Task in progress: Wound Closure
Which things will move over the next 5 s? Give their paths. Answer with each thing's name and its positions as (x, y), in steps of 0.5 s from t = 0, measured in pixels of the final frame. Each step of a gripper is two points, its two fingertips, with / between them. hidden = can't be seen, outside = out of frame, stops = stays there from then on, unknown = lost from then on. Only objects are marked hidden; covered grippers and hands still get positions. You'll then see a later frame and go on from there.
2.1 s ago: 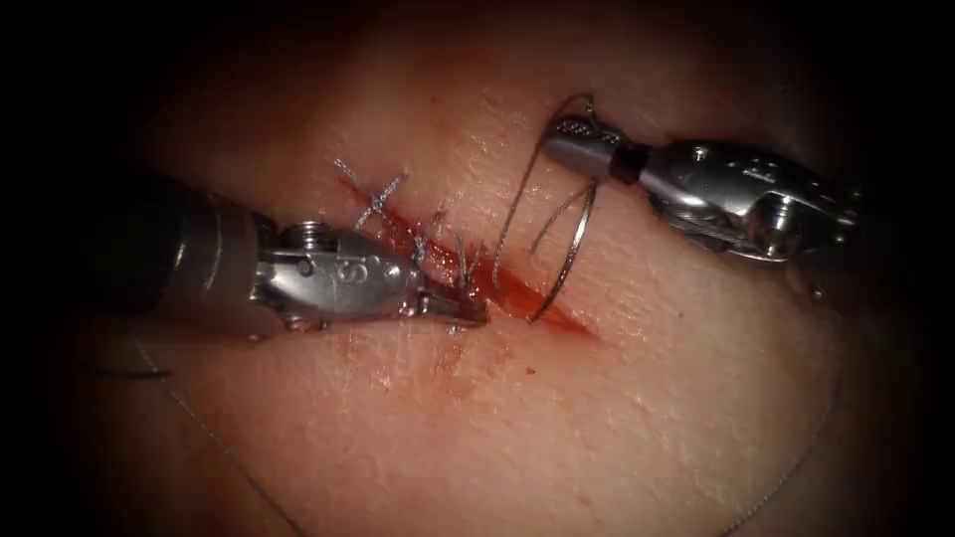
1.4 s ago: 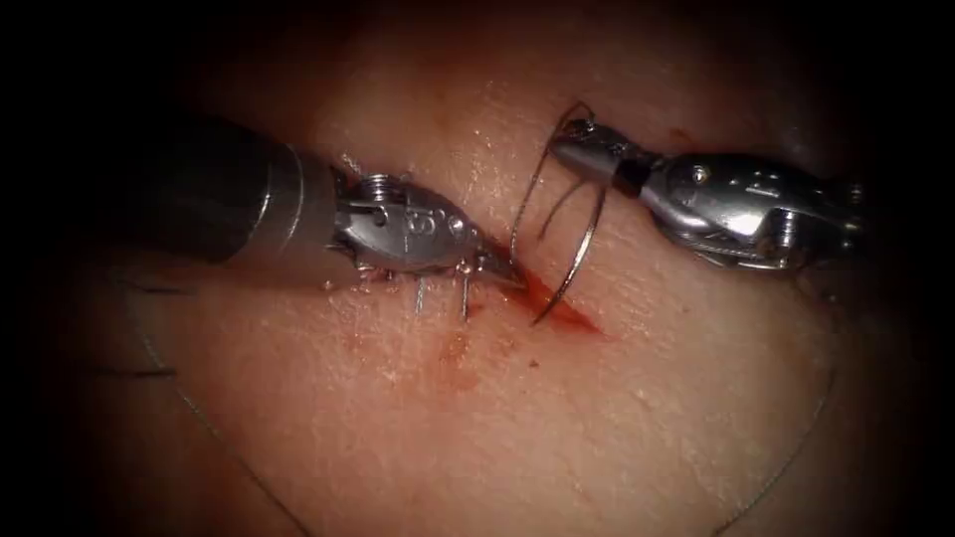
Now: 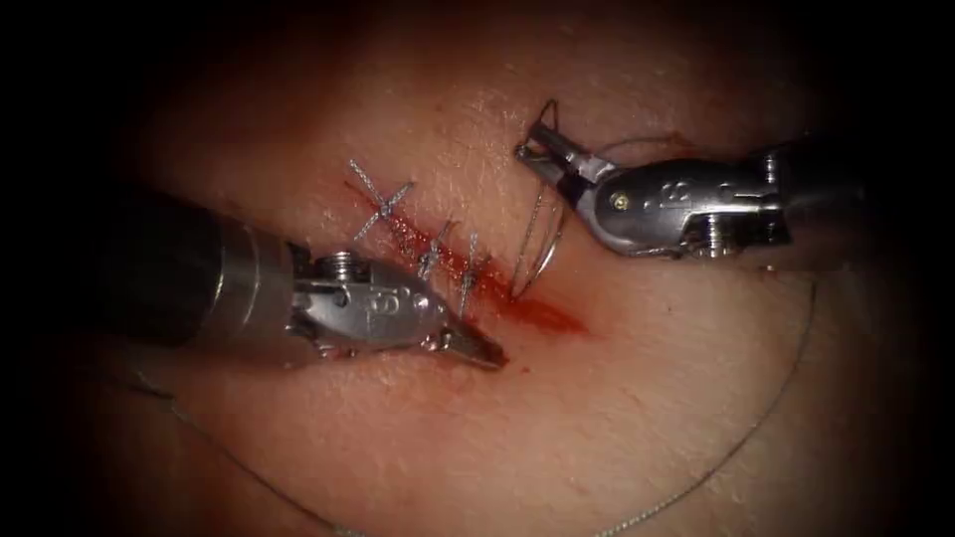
curved suture needle: (552, 209) (549, 217) (545, 225) (545, 227) (542, 228) (537, 233) (532, 238) (524, 251) (514, 275) (504, 298) (510, 277)
left gripper: (506, 358)/(500, 368) (499, 365)/(493, 377) (492, 373)/(486, 385) (485, 373)/(479, 385) (480, 372)/(475, 384) (476, 373)/(471, 385) (471, 376)/(467, 387) (463, 373)/(458, 387) (449, 363)/(443, 386) (434, 354)/(428, 385) (451, 343)/(421, 433)
right gripper: (533, 128)/(519, 151) (518, 139)/(500, 172) (504, 150)/(480, 193) (512, 154)/(486, 198) (516, 157)/(498, 185) (515, 163)/(498, 185) (514, 168)/(497, 190) (505, 185)/(483, 213) (484, 219)/(454, 263) (463, 254)/(424, 313) (519, 260)/(489, 324)

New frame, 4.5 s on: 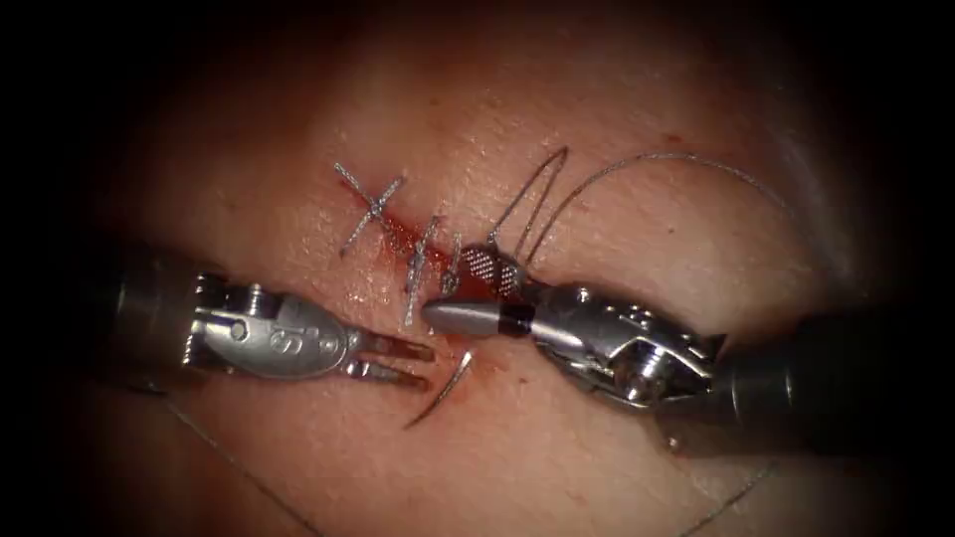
curved suture needle: (504, 298) (510, 277) (531, 274) (470, 315) (410, 356) (361, 324) (330, 184) (298, 67) (328, 137) (376, 221) (261, 116)
gray suture thread: (597, 373) (601, 376) (601, 379) (591, 382) (581, 386) (565, 381) (541, 364) (522, 351) (530, 351) (552, 388) (522, 321)
left gripper: (434, 354)/(428, 385) (451, 343)/(421, 433) (497, 358)/(491, 385) (452, 378)/(439, 410) (406, 398)/(388, 434) (370, 350)/(349, 391) (348, 200)/(331, 246) (324, 81)/(312, 130) (372, 163)/(361, 213) (413, 261)/(404, 303) (297, 152)/(293, 195)
right gripper: (463, 254)/(424, 313) (519, 260)/(489, 324) (543, 292)/(518, 359) (552, 316)/(526, 393) (562, 339)/(534, 426) (547, 345)/(522, 423) (497, 322)/(481, 365) (458, 304)/(449, 321) (512, 401)/(503, 419) outside (527, 370)/(473, 485)

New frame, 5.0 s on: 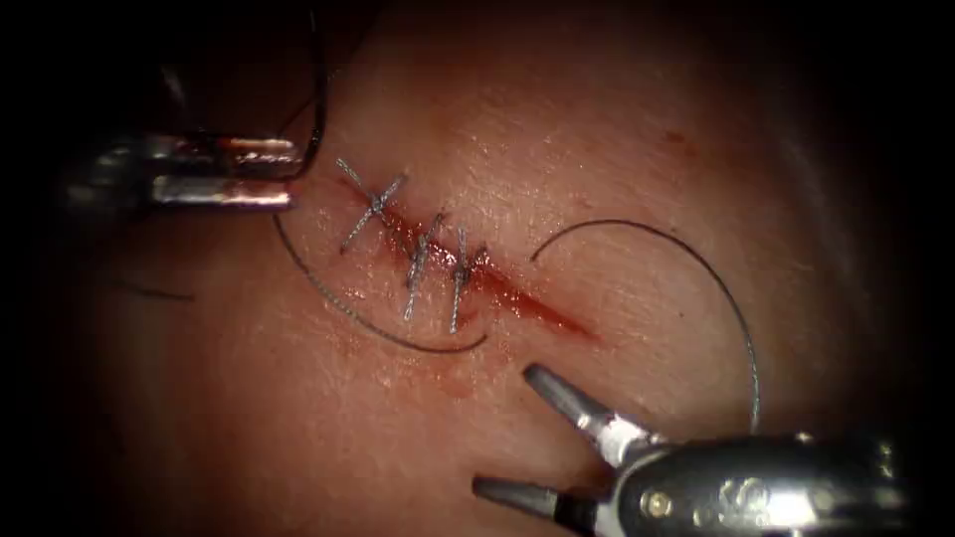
curved suture needle: (261, 116) (279, 133) (298, 150) (297, 167) (298, 184) (275, 176) (269, 173) (289, 197) stops
gray suture thread: (522, 321) (522, 314) (522, 307) (528, 294) (530, 303) (482, 288) (464, 281) (463, 277) (457, 276) (445, 285) (443, 308)
left gripper: (297, 152)/(293, 195) (315, 167)/(310, 211) (334, 182)/(328, 227) (335, 199)/(329, 243) (334, 220)/(328, 264) (309, 211)/(303, 254) (305, 206)/(298, 247) (324, 229)/(319, 270) stops
right gripper: (527, 370)/(473, 485) (496, 351)/(463, 421) (466, 332)/(453, 357) (513, 402)/(504, 420) outside outside (560, 357)/(519, 450) (508, 320)/(470, 405) (486, 332)/(471, 362) (514, 435)/(506, 454) (507, 506)/(498, 524)

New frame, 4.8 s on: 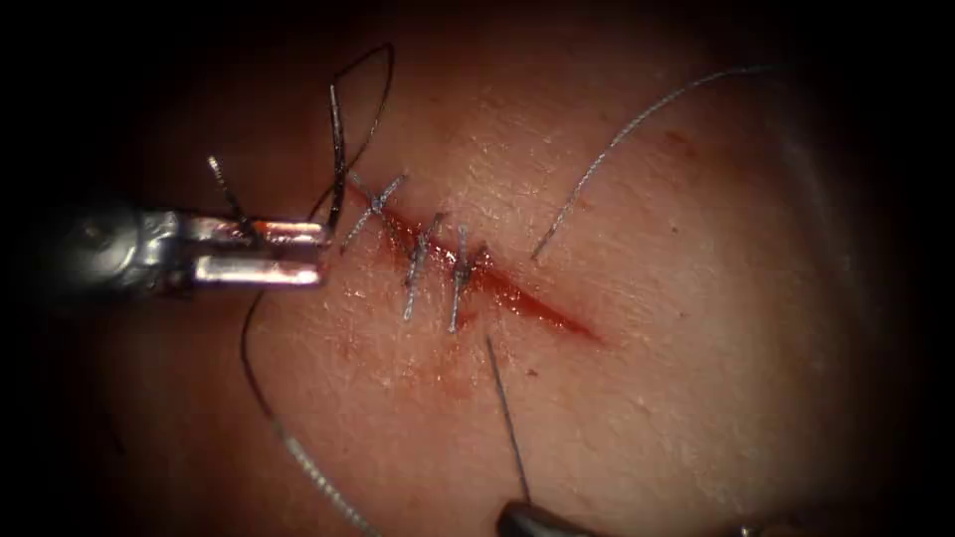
curved suture needle: (289, 203) (287, 202) (284, 198) (273, 191) (284, 203) (286, 203) (285, 204) (285, 204) (229, 158) (192, 117) (194, 102)
gray suture thread: (440, 298) (446, 323) (403, 336) (395, 336) (398, 336) (398, 336) (388, 341) (377, 348) (351, 355) (323, 361) (303, 365)
left gripper: (325, 234)/(319, 276) (322, 232)/(316, 273) (318, 228)/(312, 268) (306, 219)/(300, 260) (318, 231)/(312, 270) (319, 233)/(315, 270) (318, 233)/(314, 271) (318, 233)/(312, 272) (258, 187)/(252, 223) (215, 150)/(211, 180) (210, 138)/(211, 160)
right gripper: (507, 506)/(498, 524) outside outside (621, 500)/(589, 535) (533, 339)/(504, 421) (492, 315)/(463, 397) (493, 379)/(479, 416) (492, 424)/(483, 442) (539, 437)/(516, 497) (590, 431)/(555, 518) (621, 420)/(582, 507)

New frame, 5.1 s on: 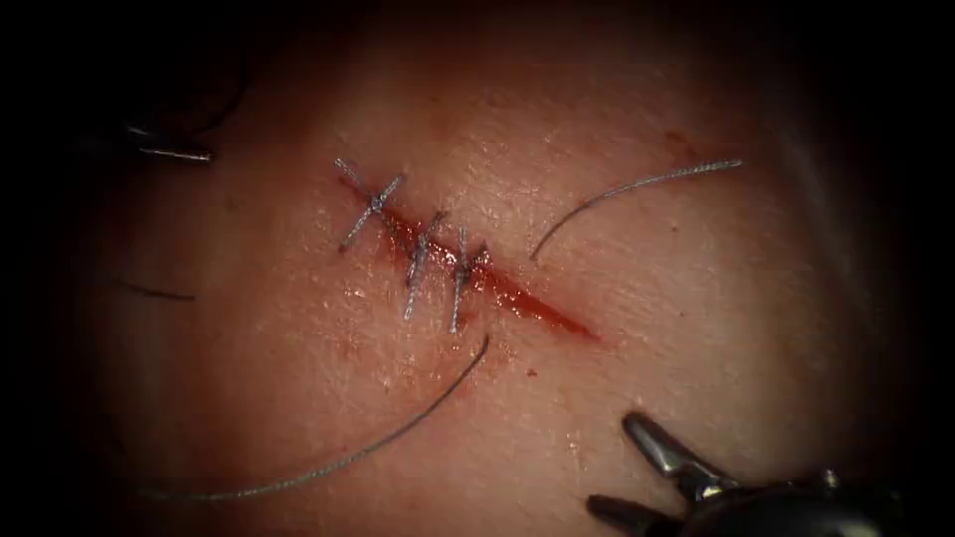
curved suture needle: (194, 98) (182, 97) (173, 115) stops
gray suture thread: (298, 365) (294, 361) (294, 361) (294, 361) (294, 361) (295, 358) (299, 345) (303, 331) (309, 318) (324, 303) (339, 288)
left gripper: (209, 136)/(210, 157) (149, 119)/(161, 142) (97, 127)/(115, 191) (82, 127)/(101, 197) (298, 158)/(302, 334) (351, 217)/(341, 380) (358, 240)/(346, 393) (364, 264)/(350, 406) (367, 291)/(352, 417) (354, 331)/(344, 419) (341, 370)/(336, 421)
right gripper: (627, 418)/(588, 504) (636, 418)/(597, 504) (643, 419)/(603, 506) (660, 380)/(609, 479) (713, 226)/(658, 298) (626, 189)/(585, 236) (606, 157)/(577, 192) (587, 124)/(570, 148) (578, 116)/(568, 138) (608, 206)/(588, 261) (638, 295)/(608, 384)

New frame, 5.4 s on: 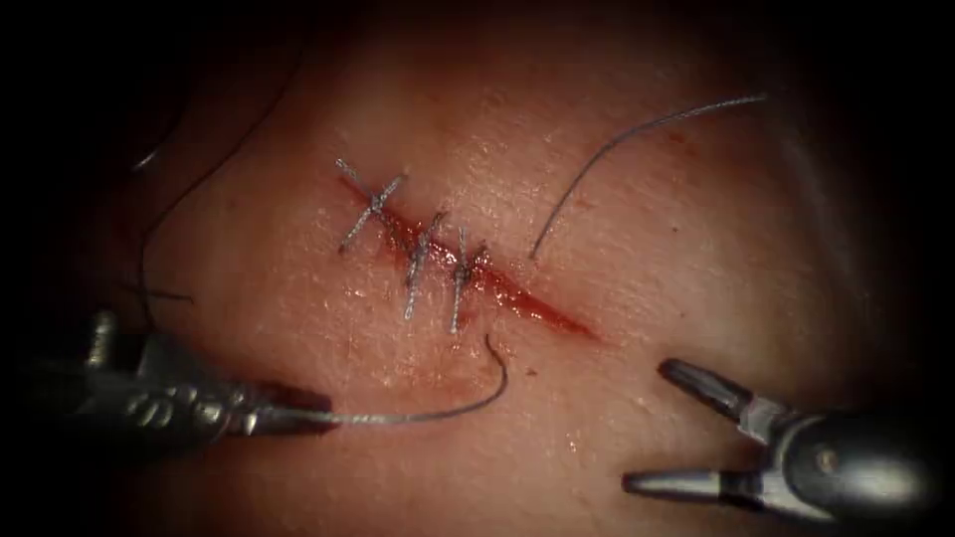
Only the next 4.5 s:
curved suture needle: (169, 121) (169, 121) (169, 122) (169, 123) (167, 127) (166, 132) (165, 133) (164, 139) (164, 152) (163, 158)
gray suture thread: (351, 276) (393, 265) (414, 257) (421, 250) (440, 249) (461, 254) (458, 255) (455, 264) (455, 283) (477, 277)
left gripper: (330, 401)/(330, 422) (413, 386)/(412, 406) (428, 336)/(423, 416) (397, 262)/(388, 444) (327, 195)/(309, 423) (281, 171)/(252, 365) (335, 225)/(313, 344) (333, 295)/(329, 324) (315, 328)/(314, 352) (344, 311)/(342, 332)
right gripper: (662, 367)/(624, 482) (552, 336)/(528, 459) (517, 327)/(502, 425) (532, 333)/(522, 383) (580, 337)/(573, 360) (633, 336)/(627, 361) (622, 332)/(616, 358) (645, 329)/(634, 383) (719, 326)/(698, 448) (655, 258)/(643, 333)

